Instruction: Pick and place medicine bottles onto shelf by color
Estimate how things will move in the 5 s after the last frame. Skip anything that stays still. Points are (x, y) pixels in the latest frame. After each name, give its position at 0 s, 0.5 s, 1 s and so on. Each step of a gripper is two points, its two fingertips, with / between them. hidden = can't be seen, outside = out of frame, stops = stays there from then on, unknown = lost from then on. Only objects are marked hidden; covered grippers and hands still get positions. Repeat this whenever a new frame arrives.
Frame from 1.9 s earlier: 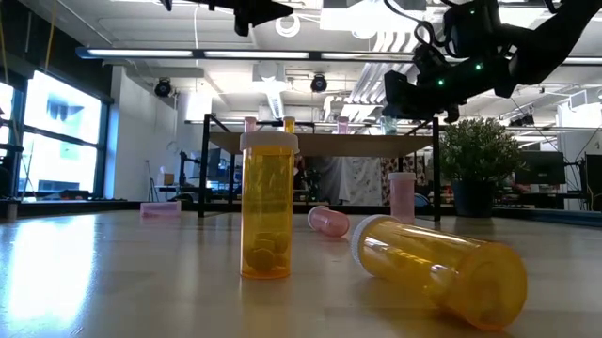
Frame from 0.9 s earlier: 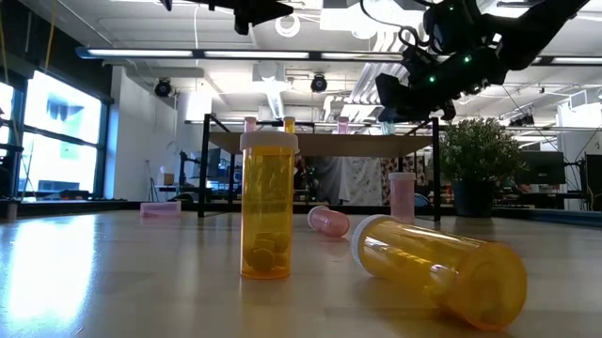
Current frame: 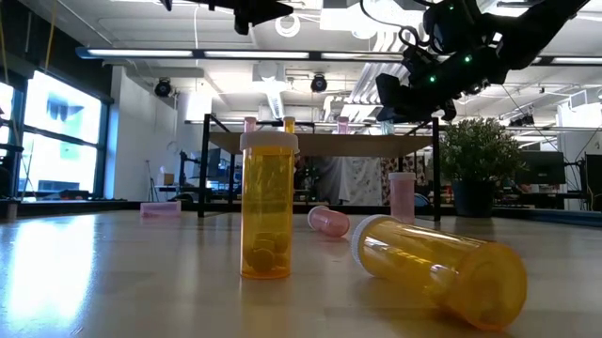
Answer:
robot's left gripper: (293, 9)/outside (293, 9)/outside (293, 9)/outside (290, 21)/(295, 7) (242, 48)/(247, 34) (176, 103)/(176, 97) (160, 157)/(160, 154) (153, 177)/(155, 176) (147, 189)/(149, 186) (152, 199)/(152, 198) (149, 214)/(149, 214)
robot's right gripper: (379, 120)/(389, 122) (379, 120)/(391, 122) (377, 113)/(389, 115) (373, 75)/(384, 79) (372, 41)/(380, 48) (377, 24)/(382, 34) (379, 29)/(384, 37) stops

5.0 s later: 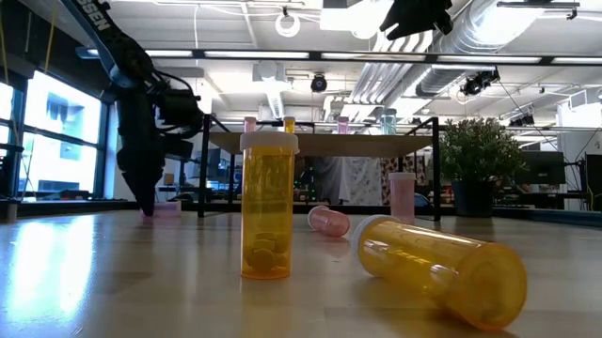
purple pill bottle: (161, 209) (162, 209) (157, 209) (164, 180) (193, 103) (235, 27) (247, 3) hidden (313, 2) stops
robot's left gripper: (149, 214)/(149, 214) (150, 214)/(150, 214) (144, 215)/(144, 215) (149, 187)/(151, 185) (185, 112)/(189, 109) (234, 42)/(237, 35) outside outside (320, 5)/outside stops
robot's right gripper: (380, 31)/(387, 39) (380, 31)/(387, 40) (380, 31)/(387, 40) (380, 32)/(387, 40) (368, 10)/(375, 21) outside outside outside outside outside outside

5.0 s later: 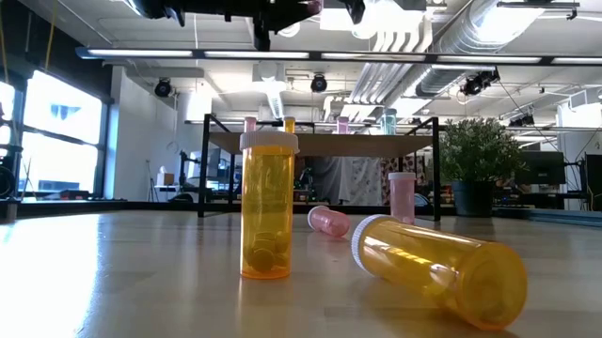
purple pill bottle: (314, 3) (326, 3) (356, 5) (352, 33) (349, 62) (357, 80) (348, 105) (342, 120) stops
robot's left gripper: (320, 8)/outside (298, 13)/outside outside (261, 3)/outside (261, 5)/outside (260, 5)/outside (260, 5)/outside (258, 9)/outside (258, 8)/outside (258, 8)/outside (255, 28)/(261, 14)
robot's right gripper: outside outside outside (342, 23)/(348, 29) (339, 48)/(346, 55) (351, 70)/(359, 75) (339, 94)/(348, 97) (334, 112)/(342, 115) (334, 113)/(344, 115) (332, 110)/(345, 113) (338, 61)/(351, 67)

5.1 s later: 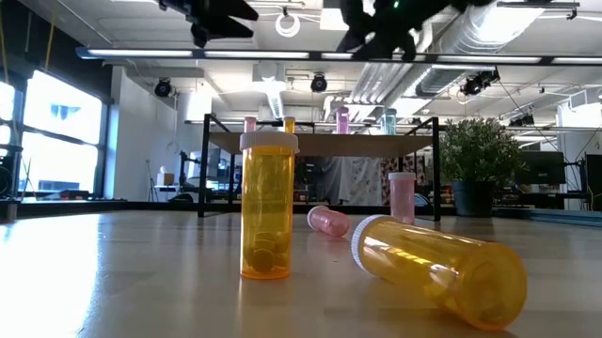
robot's left gripper: (254, 33)/(258, 18) (227, 45)/(229, 22) (183, 62)/(182, 37) (169, 21)/outside (243, 10)/outside (287, 39)/outside (302, 89)/(286, 47) (304, 136)/(283, 102) (305, 157)/(283, 134) (309, 187)/(289, 170) (309, 177)/(297, 166)
robot's right gripper: (339, 50)/(351, 57) outside/(352, 16) outside outside outside/(372, 8) outside/(367, 9) outside/(369, 16) outside/(372, 20) stops

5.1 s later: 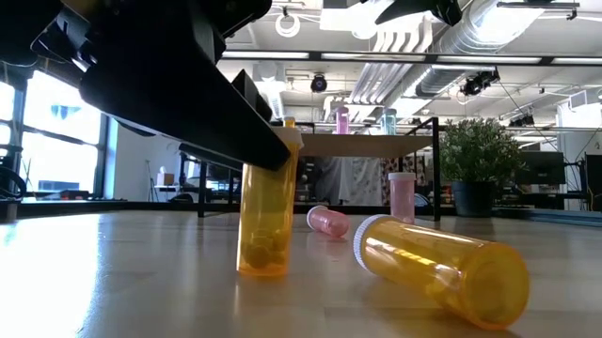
orange pill bottle: (267, 202) (302, 111) (322, 58) (303, 72) (288, 93) (291, 117) stops
robot's left gripper: (308, 176)/(298, 166) (333, 95)/(331, 75) (327, 52)/(332, 41) (297, 66)/(302, 60) (286, 89)/(291, 85) (295, 114)/(301, 111) (289, 117)/(295, 115) (287, 121)/(294, 118) (287, 114)/(299, 109) (286, 91)/(298, 87) (285, 57)/(294, 46)
robot's right gripper: (362, 3)/(374, 23) (362, 3)/(374, 22) outside/(380, 6) (374, 4)/(384, 17) (380, 26)/(392, 36) (382, 32)/(394, 41) (382, 32)/(394, 42) (383, 33)/(395, 42) (383, 33)/(395, 42) (383, 32)/(395, 42) (404, 7)/(415, 23)

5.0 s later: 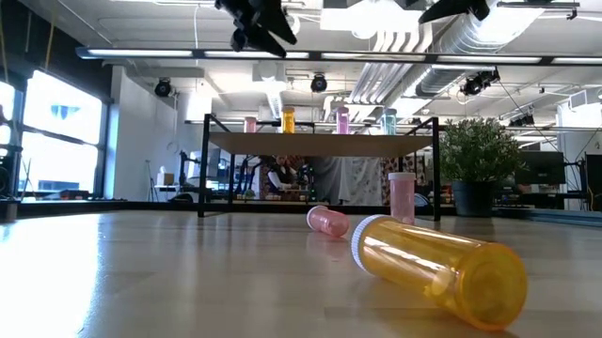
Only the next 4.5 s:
pink pill bottle: (402, 201) (402, 201) (402, 201) (402, 201) (402, 201) (401, 201) (397, 198) (361, 159) (324, 119) (297, 90)
robot's left gripper: (285, 54)/(294, 43) (289, 52)/(298, 31) (282, 50)/(290, 23) (282, 46)/(291, 21) (282, 47)/(291, 22) (282, 47)/(291, 22) (282, 47)/(291, 22) (282, 48)/(290, 23) (270, 48)/(273, 21) (261, 50)/(259, 21)
robot's right gripper: (406, 7)/(417, 23) (441, 39)/(450, 57) (450, 55)/(450, 87) (458, 103)/(453, 126) (431, 171)/(430, 182) (412, 200)/(412, 207) (391, 220)/(395, 223) (389, 216)/(391, 218) (327, 137)/(329, 145) (288, 101)/(290, 109)

